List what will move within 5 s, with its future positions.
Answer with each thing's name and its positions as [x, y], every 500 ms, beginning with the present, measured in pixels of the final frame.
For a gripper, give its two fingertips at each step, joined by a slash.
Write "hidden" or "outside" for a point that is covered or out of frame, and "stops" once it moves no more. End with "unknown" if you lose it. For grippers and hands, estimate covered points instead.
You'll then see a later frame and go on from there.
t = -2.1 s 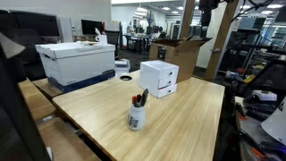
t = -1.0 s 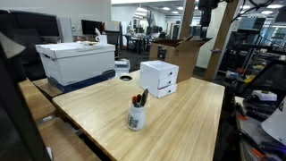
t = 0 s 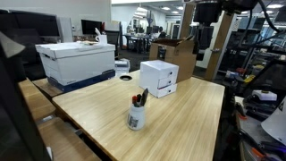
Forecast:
gripper: [195, 53]/[197, 58] [196, 56]/[200, 63] [193, 59]/[198, 67] [191, 73]/[200, 86] [185, 81]/[196, 97] [172, 87]/[182, 107] [156, 85]/[160, 103] [146, 82]/[144, 97] [146, 82]/[142, 97] [148, 89]/[145, 100] [146, 95]/[146, 98]

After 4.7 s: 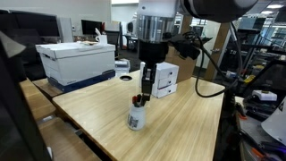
black foam brush with wooden handle: [142, 106] [140, 106] [141, 93] [142, 79] [146, 60] [159, 64] [174, 78] [174, 83] [172, 86] [174, 89] [174, 91]
gripper: [148, 91]/[146, 99] [146, 96]/[146, 98] [145, 89]/[144, 90] [147, 64]/[147, 65] [153, 43]/[152, 43] [163, 50]/[163, 51] [179, 69]/[179, 69] [179, 73]/[179, 73] [177, 75]/[177, 75] [179, 77]/[179, 77] [178, 79]/[178, 80]

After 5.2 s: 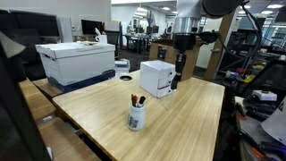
black foam brush with wooden handle: [173, 92] [172, 94] [173, 97] [173, 96] [172, 96] [172, 95] [172, 96] [176, 97] [190, 110] [194, 113] [194, 113]
gripper: [178, 80]/[178, 81] [177, 83]/[176, 83] [177, 86]/[177, 86] [177, 86]/[177, 86] [177, 84]/[177, 85] [177, 84]/[177, 85] [177, 85]/[177, 86] [178, 84]/[177, 88] [179, 81]/[177, 87] [179, 81]/[177, 88] [176, 82]/[176, 90]

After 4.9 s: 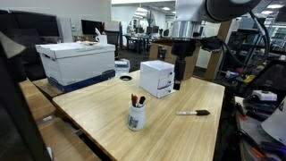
black-capped marker: [138, 110] [138, 110] [138, 110] [138, 110] [138, 110] [138, 110] [137, 110] [139, 103] [139, 86] [151, 85] [161, 87]
gripper: [176, 82]/[176, 89] [168, 84]/[168, 93] [157, 92]/[157, 103] [147, 95]/[145, 107] [143, 99]/[140, 111] [140, 103]/[139, 108] [140, 102]/[139, 105] [139, 91]/[139, 94] [140, 73]/[139, 75] [147, 67]/[146, 69] [163, 77]/[162, 79]

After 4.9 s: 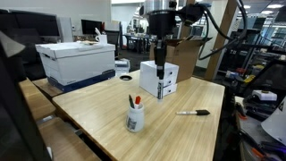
black-capped marker: [160, 86] [162, 88] [166, 92] [166, 93] [168, 96] [171, 101] [171, 104] stops
gripper: [161, 75]/[160, 76] [163, 78]/[162, 80] [167, 82]/[167, 84] [166, 83]/[166, 84] [170, 87]/[169, 88] [172, 92]/[172, 93] [173, 96]/[174, 98] [173, 97]/[173, 99] [173, 97]/[173, 99] [173, 94]/[173, 100] [172, 90]/[173, 99]

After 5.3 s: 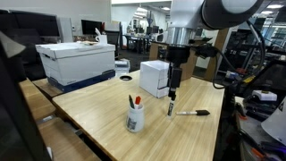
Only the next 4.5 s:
gripper: [169, 87]/[171, 97] [163, 89]/[166, 100] [153, 98]/[156, 110] [142, 99]/[144, 112] [136, 96]/[137, 109] [135, 98]/[136, 107] [136, 103]/[136, 107] [136, 104]/[136, 104] [137, 101]/[137, 105] [137, 96]/[139, 107]

